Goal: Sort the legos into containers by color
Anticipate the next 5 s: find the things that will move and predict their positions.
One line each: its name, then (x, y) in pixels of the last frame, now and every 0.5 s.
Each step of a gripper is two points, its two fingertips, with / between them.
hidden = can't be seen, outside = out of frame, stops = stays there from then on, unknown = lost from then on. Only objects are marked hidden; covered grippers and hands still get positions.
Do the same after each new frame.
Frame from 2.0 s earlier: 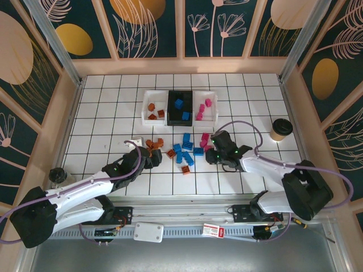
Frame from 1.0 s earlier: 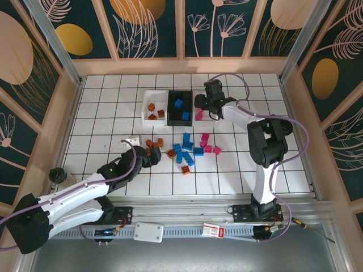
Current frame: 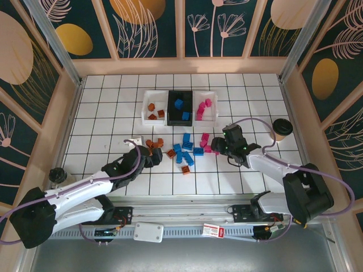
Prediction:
pink lego brick: (217, 150) hidden hidden hidden hidden (205, 113) stops
blue lego brick: (177, 148) (177, 148) (177, 148) (177, 148) (177, 148) (177, 148) hidden hidden hidden hidden (176, 109)
robot's left gripper: (138, 153)/(157, 150) (138, 153)/(157, 150) (137, 154)/(156, 151) (137, 154)/(156, 151) (138, 153)/(157, 150) (146, 151)/(162, 149) (170, 143)/(184, 145) (171, 145)/(182, 147) (172, 142)/(179, 144) (176, 102)/(183, 102) (176, 101)/(189, 102)
robot's right gripper: (215, 144)/(225, 147) (212, 146)/(221, 149) (218, 152)/(226, 155) (218, 146)/(224, 148) (205, 106)/(211, 107) (201, 105)/(212, 106) (210, 121)/(221, 123) (214, 122)/(225, 124) (215, 122)/(226, 124) (217, 129)/(228, 132) (205, 142)/(216, 142)

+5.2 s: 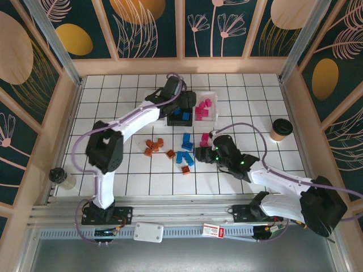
orange lego brick: (185, 170) hidden hidden hidden hidden hidden (156, 108) (156, 108) (156, 108) (156, 108) hidden
robot's left gripper: (173, 98)/(191, 98) (153, 117)/(171, 115) (138, 132)/(157, 129) (128, 141)/(148, 137) (129, 151)/(147, 145) (137, 154)/(154, 150) (158, 158)/(169, 159) (164, 151)/(175, 153) (165, 148)/(178, 150) (163, 153)/(172, 155) (164, 139)/(169, 139)
robot's right gripper: (197, 150)/(208, 149) (182, 174)/(193, 169) (181, 172)/(189, 168) (174, 156)/(179, 154) (153, 103)/(158, 102) (152, 105)/(162, 104) (181, 115)/(192, 115) (186, 116)/(196, 116) (186, 117)/(197, 117) (186, 117)/(197, 117) (188, 119)/(199, 120)

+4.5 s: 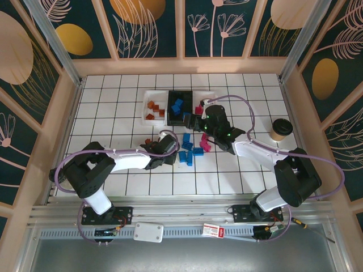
orange lego brick: hidden hidden (161, 142) (161, 142) hidden hidden hidden hidden hidden (151, 113) (151, 113)
robot's left gripper: (163, 153)/(172, 155) (164, 138)/(169, 138) (153, 105)/(158, 103) (149, 101)/(163, 97) (135, 121)/(151, 114) (128, 135)/(143, 127) (127, 138)/(142, 130) (126, 143)/(142, 135) (126, 147)/(143, 139) (136, 144)/(147, 139) (141, 141)/(150, 138)
robot's right gripper: (186, 117)/(197, 117) (188, 119)/(199, 120) (191, 124)/(201, 125) (174, 139)/(185, 137) (156, 139)/(166, 137) (155, 140)/(163, 139) (164, 141)/(167, 141) (160, 120)/(164, 119) (150, 100)/(158, 99) (161, 114)/(170, 113) (176, 127)/(185, 125)

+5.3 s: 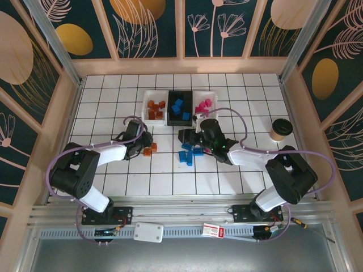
pink lego brick: hidden hidden hidden (203, 144) hidden hidden hidden hidden hidden hidden (202, 103)
robot's left gripper: (144, 139)/(149, 138) (145, 122)/(148, 121) (153, 104)/(158, 102) (151, 98)/(168, 92) (147, 129)/(164, 125) (143, 138)/(160, 134) (142, 140)/(160, 137) (143, 142)/(160, 138) (144, 144)/(161, 140) stops
robot's right gripper: (180, 132)/(189, 131) (184, 135)/(193, 134) (186, 145)/(196, 144) (200, 148)/(210, 148) (199, 133)/(210, 135) (201, 142)/(208, 143) (205, 142)/(210, 142) (207, 129)/(211, 129) (198, 102)/(207, 103) (194, 119)/(204, 120) (185, 164)/(196, 161)

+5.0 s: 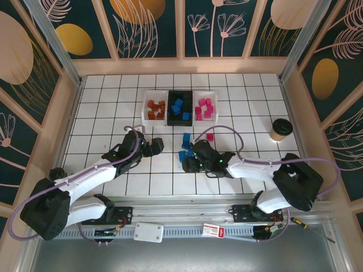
blue lego brick: (189, 158) (189, 158) hidden hidden hidden (179, 108) stops
blue lego brick: (183, 156) (183, 156) (183, 156) (183, 156) (183, 156) hidden hidden hidden hidden (185, 107) (185, 107)
robot's left gripper: (142, 145)/(160, 142) (142, 147)/(159, 144) (141, 146)/(159, 143) (142, 147)/(159, 143) (148, 146)/(165, 143) (171, 154)/(187, 157) (174, 154)/(184, 156) (172, 147)/(176, 148) (175, 102)/(179, 102) (178, 99)/(191, 98) (165, 105)/(183, 102)
robot's right gripper: (185, 164)/(196, 161) (187, 161)/(194, 160) (190, 159)/(193, 158) (177, 116)/(180, 115) (172, 104)/(181, 104) (191, 120)/(201, 120) (202, 124)/(212, 125) (204, 130)/(214, 131) (206, 135)/(216, 135) (203, 141)/(214, 141) (186, 145)/(198, 142)

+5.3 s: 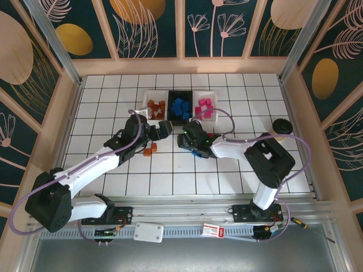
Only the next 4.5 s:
pink lego brick: hidden hidden hidden hidden (206, 151) (206, 151) (207, 152) (208, 157) (209, 161) (209, 163)
blue lego brick: (197, 152) (197, 152) (197, 152) (197, 152) (197, 152) (197, 152) (197, 152) hidden hidden (179, 110)
robot's left gripper: (152, 127)/(169, 124) (142, 134)/(160, 130) (135, 137)/(153, 132) (134, 141)/(152, 137) (133, 144)/(152, 139) (135, 146)/(153, 141) stops
robot's right gripper: (182, 139)/(194, 139) (182, 136)/(189, 137) (184, 127)/(189, 127) (179, 99)/(184, 100) (178, 98)/(190, 98) (185, 138)/(196, 135) (189, 153)/(200, 149) (192, 158)/(197, 157) (179, 133)/(184, 132) (175, 104)/(182, 104)

